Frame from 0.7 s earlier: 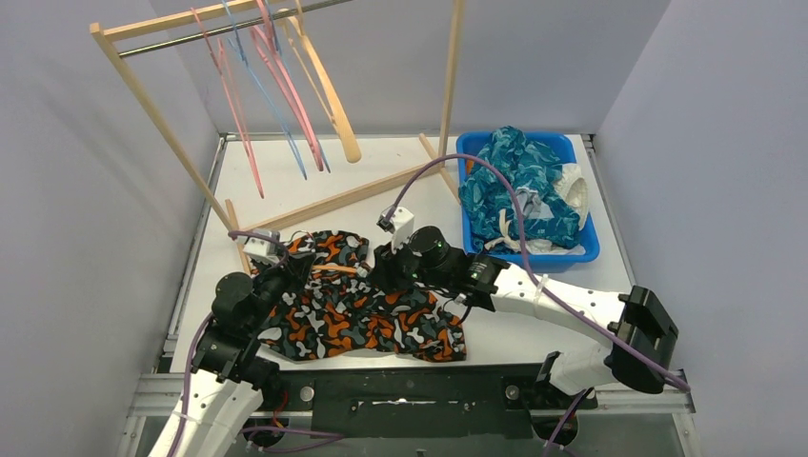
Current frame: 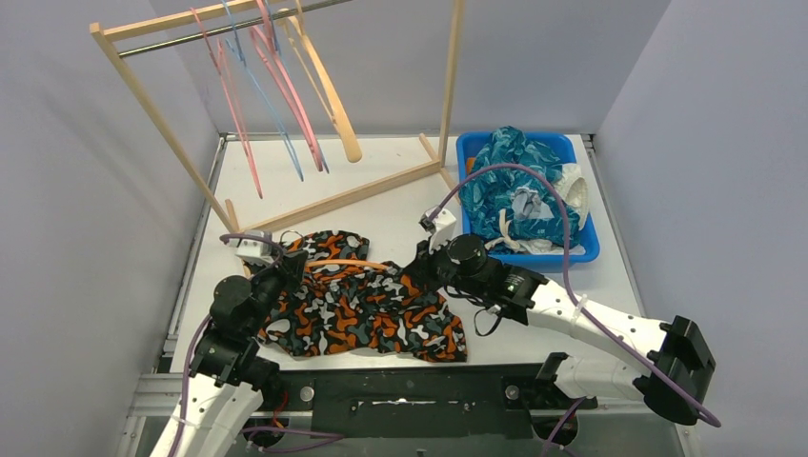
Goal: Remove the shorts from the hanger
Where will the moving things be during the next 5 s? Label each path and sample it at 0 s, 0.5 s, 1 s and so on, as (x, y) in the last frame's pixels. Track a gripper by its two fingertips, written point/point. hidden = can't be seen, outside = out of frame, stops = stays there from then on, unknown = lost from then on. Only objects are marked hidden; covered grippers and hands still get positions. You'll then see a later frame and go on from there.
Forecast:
orange hanger: (331, 278) (330, 281) (328, 283) (329, 281) (325, 270) (333, 279) (350, 281) (368, 279) (409, 244) (415, 177) (393, 99)
robot's left gripper: (302, 249)/(304, 249) (297, 253)/(299, 253) (293, 257)/(295, 257) (290, 259)/(292, 259) (282, 250)/(284, 250) (298, 251)/(300, 251) (316, 251)/(318, 252) (315, 250)/(326, 255) (303, 246)/(331, 256) (290, 247)/(320, 251) (291, 249)/(321, 252)
robot's right gripper: (406, 269)/(409, 268) (405, 280)/(407, 279) (405, 281)/(407, 280) (410, 275)/(412, 274) (426, 282)/(429, 281) (417, 277)/(435, 269) (374, 296)/(389, 274) (383, 301)/(385, 297) (433, 268)/(437, 265) (446, 211)/(451, 208) (412, 137)/(418, 134)

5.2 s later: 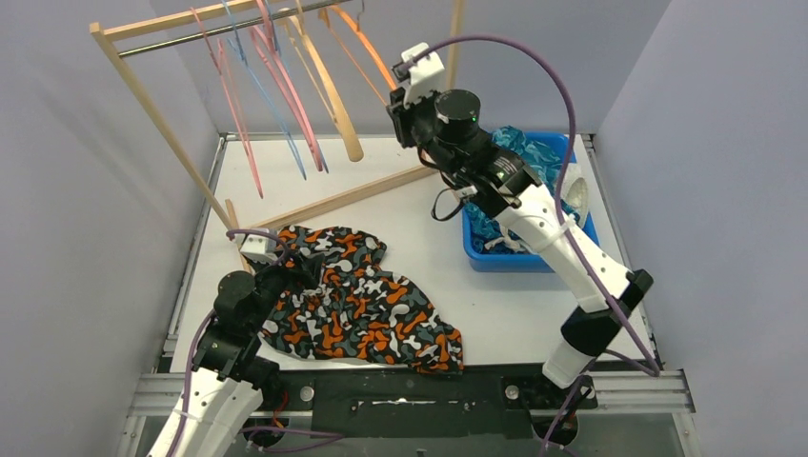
orange camouflage shorts: (355, 304) (355, 304) (355, 304) (355, 304) (355, 304) (357, 304) (361, 303) (403, 303) (469, 234) (510, 207) (524, 205)
orange hanger: (376, 63) (352, 53) (342, 53) (341, 70) stops
robot's left gripper: (291, 249)/(321, 253) (291, 249)/(321, 253) (292, 250)/(322, 253) (291, 249)/(321, 253) (278, 249)/(310, 249) (246, 259)/(278, 248) (241, 261)/(274, 248) (243, 261)/(275, 249) (250, 260)/(282, 249) (253, 259)/(286, 250) (255, 258)/(290, 246)
robot's right gripper: (390, 108)/(397, 104) (369, 97)/(374, 93) (364, 95)/(370, 91) (370, 123)/(405, 100) (389, 255)/(416, 222) (344, 308)/(351, 270) (352, 308)/(359, 287) (411, 288)/(414, 284) (473, 189)/(479, 188) (558, 113)/(565, 113) (521, 183)/(561, 186)

